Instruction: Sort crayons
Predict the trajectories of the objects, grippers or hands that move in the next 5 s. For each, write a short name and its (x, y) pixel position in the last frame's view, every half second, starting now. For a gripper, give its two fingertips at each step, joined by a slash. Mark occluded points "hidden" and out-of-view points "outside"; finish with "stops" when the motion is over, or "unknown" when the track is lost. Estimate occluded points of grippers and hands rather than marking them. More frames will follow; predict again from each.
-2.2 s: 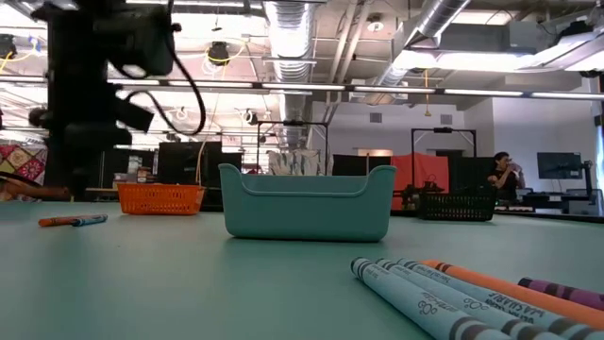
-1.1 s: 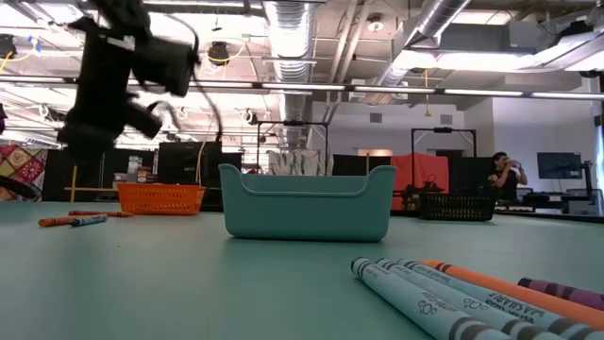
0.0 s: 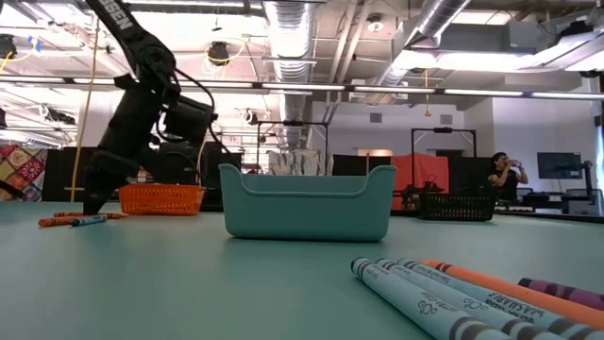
orange crayon: (91, 215) (99, 210) (137, 176) (165, 155) (167, 161) hidden hidden hidden hidden hidden hidden
robot's left gripper: (85, 216)/(83, 219) (103, 216)/(103, 216) (132, 176)/(131, 176) (167, 153)/(167, 153) (167, 160)/(166, 161) (166, 153)/(164, 156) (189, 109)/(187, 109) (149, 50)/(138, 43) (51, 121)/(22, 114) (96, 112)/(75, 107) (137, 82)/(123, 79)
robot's right gripper: outside outside outside outside outside outside outside outside outside (281, 76)/(289, 78) (262, 150)/(269, 153)

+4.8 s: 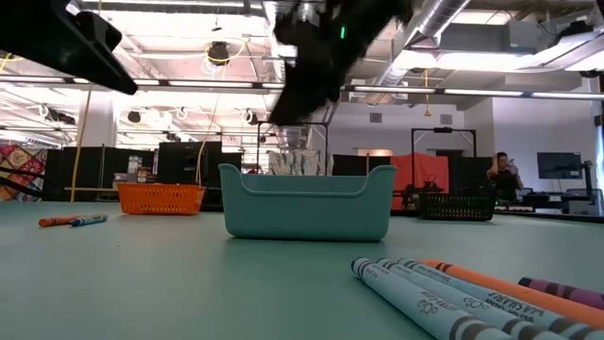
robot's left gripper: (134, 84)/(120, 80) (135, 84)/(120, 81) (122, 121)/(105, 118) (123, 117)/(106, 114) (123, 116)/(106, 113) (124, 116)/(107, 113) (166, 67)/(165, 68) outside outside outside outside
robot's right gripper: (271, 119)/(278, 124) (265, 183)/(271, 183) (272, 216)/(276, 215) (281, 223)/(282, 222) (285, 230)/(285, 230) (270, 180)/(270, 180) (241, 82)/(241, 82) outside outside outside outside

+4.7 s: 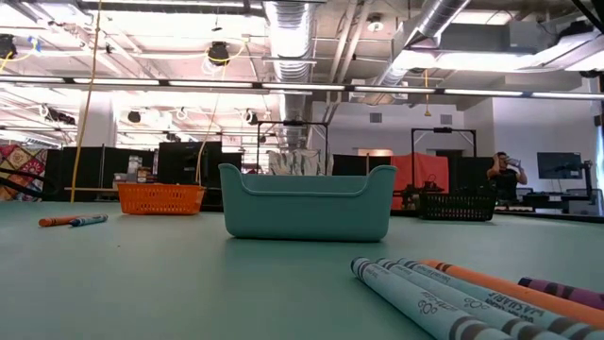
orange crayon: hidden hidden hidden (229, 54) (201, 130) (172, 155) (154, 168) (149, 173) hidden hidden hidden
robot's left gripper: outside outside outside (239, 40)/(239, 41) (209, 131)/(209, 131) (177, 153)/(177, 154) (167, 168)/(167, 171) (169, 163)/(170, 168) (179, 143)/(179, 146) (183, 122)/(177, 121) (198, 68)/(185, 61)
robot's right gripper: outside outside outside (357, 65)/(359, 63) (454, 111)/(442, 97) (492, 100)/(474, 88) (518, 91)/(497, 80) (526, 88)/(503, 77) (477, 73)/(446, 62) (514, 77)/(469, 73) outside

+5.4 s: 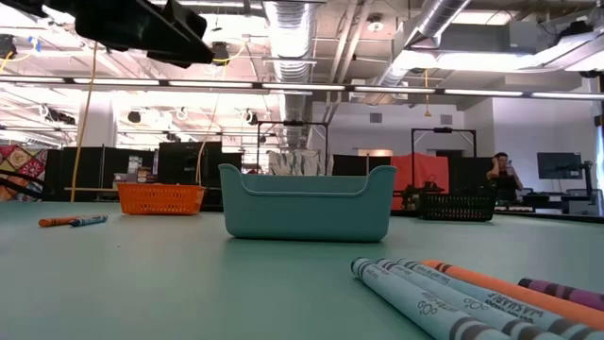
blue crayon: hidden hidden hidden hidden hidden hidden hidden hidden hidden (576, 147) (464, 134)
robot's left gripper: (210, 56)/(190, 49) outside outside outside outside outside outside outside outside (250, 49)/(218, 47) (174, 100)/(149, 107)
robot's right gripper: outside outside outside outside outside outside outside outside outside outside (478, 144)/(478, 144)

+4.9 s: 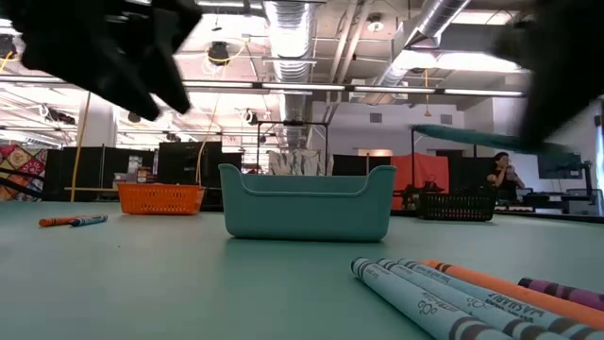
orange crayon: (65, 221) (65, 221) (65, 221) (65, 221) (65, 221) (65, 221) (62, 221) (40, 221) (43, 221) (83, 197) (125, 172)
blue crayon: (490, 140) (362, 112) (296, 109) (294, 125) (293, 136) hidden hidden hidden hidden hidden hidden
blue crayon: (89, 220) (89, 220) (89, 220) (89, 220) (89, 220) (89, 220) (94, 220) (112, 220) (127, 220) (130, 220) (132, 221)
robot's left gripper: (188, 108)/(162, 115) (79, 96)/(46, 95) outside (4, 120)/outside (68, 150)/(66, 158) (54, 195)/(61, 196) (62, 213)/(70, 215) (57, 219)/(64, 224) (44, 231)/(44, 231) (85, 186)/(85, 186) (149, 140)/(149, 140)
robot's right gripper: (541, 153)/(541, 153) (359, 106)/(359, 106) (316, 118)/(316, 118) (317, 136)/(317, 136) (315, 146)/(315, 146) (328, 199)/(324, 200) (323, 189)/(318, 191) (324, 189)/(317, 190) (327, 190)/(319, 191) (331, 181)/(323, 183) (328, 129)/(320, 133)

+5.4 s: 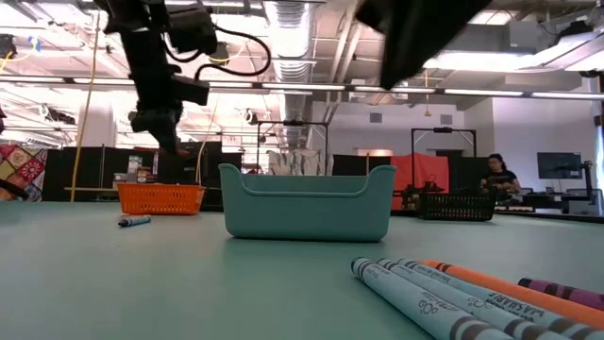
robot's left gripper: (175, 152)/(175, 152) (173, 165)/(173, 165) (162, 189)/(162, 191) (167, 180)/(166, 183) (182, 158)/(182, 161) (217, 141)/(216, 141) (249, 73)/(243, 69) (235, 24)/(223, 16) (224, 16)/(210, 8) (224, 16)/(210, 8) outside
robot's right gripper: (404, 75)/(385, 87) outside/(521, 34) outside outside outside outside outside outside outside outside outside

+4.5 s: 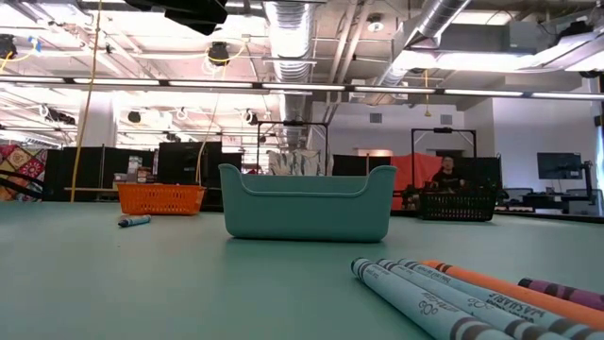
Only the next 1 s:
robot's left gripper: (224, 16)/(210, 8) outside outside
robot's right gripper: outside outside (387, 25)/(387, 25)

